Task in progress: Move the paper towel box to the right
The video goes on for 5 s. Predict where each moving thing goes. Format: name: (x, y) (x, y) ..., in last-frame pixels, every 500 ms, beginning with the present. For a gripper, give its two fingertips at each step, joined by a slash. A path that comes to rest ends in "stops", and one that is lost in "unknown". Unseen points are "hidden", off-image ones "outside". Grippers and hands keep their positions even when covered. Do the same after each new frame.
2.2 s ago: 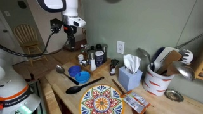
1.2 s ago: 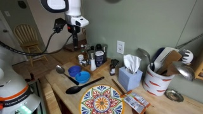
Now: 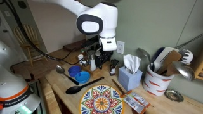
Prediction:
light blue tissue box: (130, 77) (130, 77) (130, 77) (130, 77) (130, 77) (130, 78) (133, 76) (134, 74) (136, 77) (139, 81) (146, 83)
gripper: (101, 69)/(108, 62) (107, 70)/(117, 65) (109, 71)/(119, 66) (117, 75)/(127, 70) (121, 78)/(130, 73) (123, 79)/(131, 75) (126, 79)/(130, 77) (130, 77)/(130, 77) (131, 81)/(131, 81) (132, 89)/(132, 89) (138, 87)/(138, 87)

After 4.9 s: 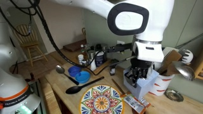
light blue tissue box: (141, 82) (162, 88) (182, 106) (189, 105) (191, 106) (190, 107) (192, 104) (196, 104) (200, 109) hidden hidden
gripper: (134, 88)/(134, 88) (156, 94)/(156, 94) (176, 111)/(176, 111) (186, 112)/(186, 112) (184, 111)/(184, 111) (187, 113)/(187, 113) (188, 110)/(188, 110) outside outside outside outside

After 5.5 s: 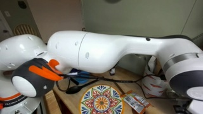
light blue tissue box: (190, 112) (187, 111) hidden hidden hidden hidden hidden (188, 106) stops
gripper: outside (181, 113)/(181, 113) (180, 108)/(180, 108) (180, 104)/(182, 105) (176, 101)/(192, 107) (179, 104)/outside (188, 102)/outside (200, 111)/outside outside outside outside

